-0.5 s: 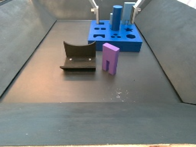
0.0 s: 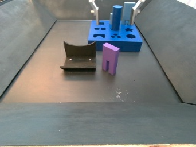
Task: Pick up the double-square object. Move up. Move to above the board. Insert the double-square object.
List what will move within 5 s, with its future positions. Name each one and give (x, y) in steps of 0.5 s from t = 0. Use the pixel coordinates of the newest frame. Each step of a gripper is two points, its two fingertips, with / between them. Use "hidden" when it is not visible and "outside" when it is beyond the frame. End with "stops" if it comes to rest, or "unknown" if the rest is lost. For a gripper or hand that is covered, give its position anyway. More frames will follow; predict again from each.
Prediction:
purple double-square block: (110, 58) (110, 58) (110, 58) (111, 59) (111, 59) (111, 57) (110, 54) (111, 45) (113, 28) (115, 11) (116, 4)
gripper: (99, 24)/(128, 25) (97, 35)/(124, 39) (102, 49)/(123, 56) (108, 56)/(116, 60) (108, 56)/(116, 60) (108, 57)/(117, 61) (107, 54)/(116, 58) (107, 41)/(117, 46) (109, 24)/(120, 28) outside/(125, 2) outside

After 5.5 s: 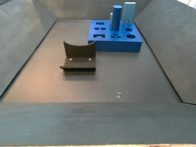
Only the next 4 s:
purple double-square block: hidden hidden hidden hidden hidden (98, 3) (98, 11) (100, 16) (100, 17)
gripper: outside outside outside outside outside outside (95, 12)/(102, 11) (96, 15)/(104, 15) (97, 18)/(104, 18)

